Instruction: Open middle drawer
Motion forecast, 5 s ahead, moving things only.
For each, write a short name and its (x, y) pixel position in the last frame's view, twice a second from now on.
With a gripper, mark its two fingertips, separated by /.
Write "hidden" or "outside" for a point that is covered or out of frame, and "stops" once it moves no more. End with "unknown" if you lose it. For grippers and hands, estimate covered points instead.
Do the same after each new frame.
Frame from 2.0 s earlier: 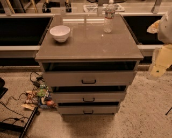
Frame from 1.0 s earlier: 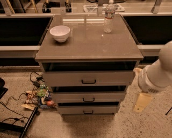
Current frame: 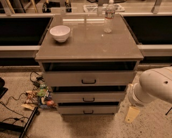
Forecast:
gray drawer with black handle: (88, 84) (88, 84) (88, 84) (88, 84) (88, 84) (88, 84) (88, 84) (88, 84) (88, 84) (88, 86) (88, 89)
robot gripper: (127, 123)/(129, 85) (120, 125)/(121, 89) (114, 125)/(114, 92) (109, 124)/(110, 94) (107, 121)/(109, 94) (108, 118)/(109, 92) (107, 116)/(108, 91) (106, 114)/(107, 92) (104, 112)/(105, 93) (106, 110)/(106, 96) (107, 108)/(107, 100)

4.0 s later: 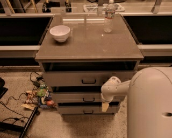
gray drawer with black handle: (88, 84) (88, 86) (88, 89) (88, 91) (88, 91) (88, 92) (88, 92) (88, 92) (88, 92) (89, 96) (89, 99)
robot gripper: (104, 112)/(105, 93) (106, 110)/(106, 96) (107, 108)/(107, 100) (108, 107)/(107, 103) (108, 107)/(107, 103) (108, 111)/(108, 100) (108, 116)/(108, 97) (108, 120)/(109, 97) (109, 116)/(109, 102) (109, 116)/(109, 109) (109, 117)/(109, 113)

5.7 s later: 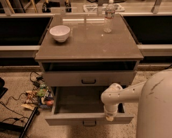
gray drawer with black handle: (89, 101) (89, 102) (89, 102) (89, 103) (89, 103) (89, 104) (89, 106) (89, 111) (89, 113) stops
robot gripper: (110, 120)/(109, 116) (110, 121)/(109, 116) (109, 126)/(109, 111) (108, 132)/(109, 107) (108, 133)/(109, 106) (109, 133)/(110, 112) (111, 137)/(111, 123) (112, 134)/(112, 129) (112, 137)/(112, 130) (111, 137)/(111, 129) (110, 137)/(111, 123)

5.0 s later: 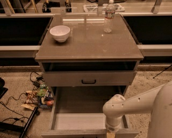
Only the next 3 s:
robot gripper: (110, 137)/(111, 123) (110, 137)/(111, 119) (110, 137)/(111, 118) (121, 137)/(123, 110) (143, 137)/(147, 97) (145, 137)/(145, 92) (153, 137)/(149, 89)

